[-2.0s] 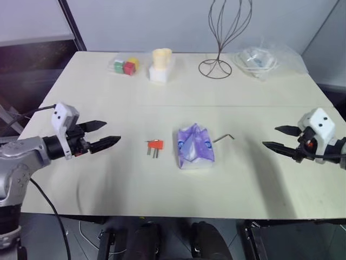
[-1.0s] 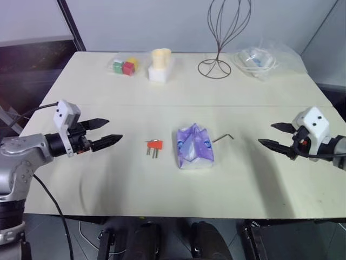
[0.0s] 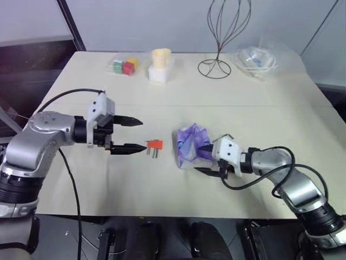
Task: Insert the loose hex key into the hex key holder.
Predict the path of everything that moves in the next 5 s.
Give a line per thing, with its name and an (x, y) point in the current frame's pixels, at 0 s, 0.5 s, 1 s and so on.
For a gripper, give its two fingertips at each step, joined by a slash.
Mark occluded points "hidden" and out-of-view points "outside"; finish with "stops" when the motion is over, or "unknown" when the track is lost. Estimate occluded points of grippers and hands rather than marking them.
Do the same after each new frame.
purple tissue pack: (195, 147) (191, 146) (283, 65) (308, 95) (289, 120) (293, 120) (293, 120) (290, 119) (285, 118) (288, 119) (290, 119)
orange hex key holder: (155, 146) (155, 146) (155, 146) (151, 147) (151, 147) (151, 147) (151, 147) (149, 147) (144, 149) (150, 135) (163, 96)
metal hex key: (224, 138) (224, 138) (224, 138) (221, 136) (219, 136) (221, 136) hidden (217, 136) (214, 136) (216, 136) (217, 136)
left gripper: (143, 123)/(147, 148) (141, 122)/(147, 146) (143, 120)/(150, 142) (144, 122)/(152, 143) (144, 121)/(154, 142) (118, 133)/(124, 153) (115, 129)/(123, 150) (119, 128)/(128, 148) (122, 128)/(131, 149) (123, 123)/(134, 141) (133, 99)/(144, 113)
right gripper: (198, 148)/(194, 168) (195, 155)/(191, 161) (277, 77)/(269, 84) (297, 100)/(288, 106) (295, 109)/(281, 118) (199, 116)/(190, 138) (167, 135)/(162, 154) (158, 137)/(154, 156) (150, 143)/(148, 153) (155, 129)/(154, 139) (168, 89)/(169, 101)

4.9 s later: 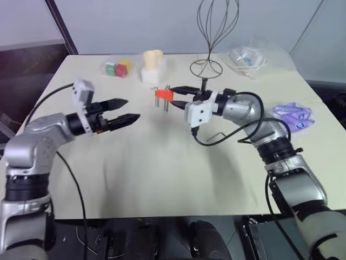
orange hex key holder: (164, 96) (159, 96) (159, 97) (161, 99) (155, 104) (158, 108) (166, 108) (171, 107) (174, 111) stops
left gripper: (129, 101)/(141, 115) (150, 91)/(159, 103) (158, 92)/(164, 99) (160, 95)/(164, 99) (153, 101)/(158, 105) (156, 105)/(161, 110) (163, 105)/(169, 109) (169, 106)/(175, 109) (171, 109)/(177, 113) stops
right gripper: (169, 89)/(170, 101) (165, 89)/(166, 102) (165, 90)/(166, 102) (166, 92)/(167, 107) (203, 98)/(199, 122) (225, 118)/(214, 136) (218, 122)/(213, 128) (212, 117)/(208, 121) (208, 128)/(205, 133) (203, 131)/(199, 136) (206, 132)/(203, 136)

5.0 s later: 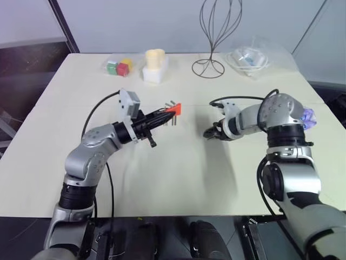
orange hex key holder: (172, 110) (172, 110) (172, 109) (171, 110) (169, 109) (172, 100) (175, 90) (176, 83) stops
metal hex key: (216, 135) (212, 134) (211, 135) (212, 135) (217, 140) (205, 107) (192, 75) (182, 50) (184, 52) (186, 54) (185, 57)
left gripper: (170, 109)/(176, 113) (170, 109)/(176, 113) (170, 108)/(175, 112) (170, 109)/(175, 112) (168, 108)/(172, 112) (170, 98)/(175, 101) (173, 88)/(178, 91) (174, 80)/(180, 83) stops
right gripper: (206, 132)/(203, 136) (208, 126)/(211, 136) (206, 129)/(204, 135) (200, 128)/(197, 133) (208, 131)/(211, 134) (199, 96)/(201, 99) (191, 61)/(190, 64) (185, 35)/(182, 37) (187, 37)/(184, 40) (188, 40)/(186, 42) (188, 43)/(185, 45)

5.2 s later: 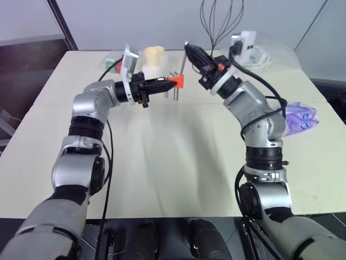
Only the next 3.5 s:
orange hex key holder: (175, 83) (174, 84) (173, 85) (172, 84) (172, 84) (167, 92) (160, 104) (153, 114)
metal hex key: (184, 58) (183, 59) (183, 58) (183, 60) (182, 67) (175, 82) (166, 100) (158, 116)
left gripper: (172, 80)/(177, 83) (171, 81)/(177, 84) (171, 82)/(176, 85) (170, 81)/(176, 84) (170, 81)/(175, 84) (165, 90)/(170, 92) (158, 101)/(163, 103) (151, 112)/(156, 114)
right gripper: (188, 44)/(184, 47) (187, 44)/(184, 46) (188, 44)/(185, 46) (187, 46)/(184, 49) (186, 52)/(183, 55) (189, 68)/(183, 77) (193, 87)/(185, 105) (194, 105)/(184, 131)

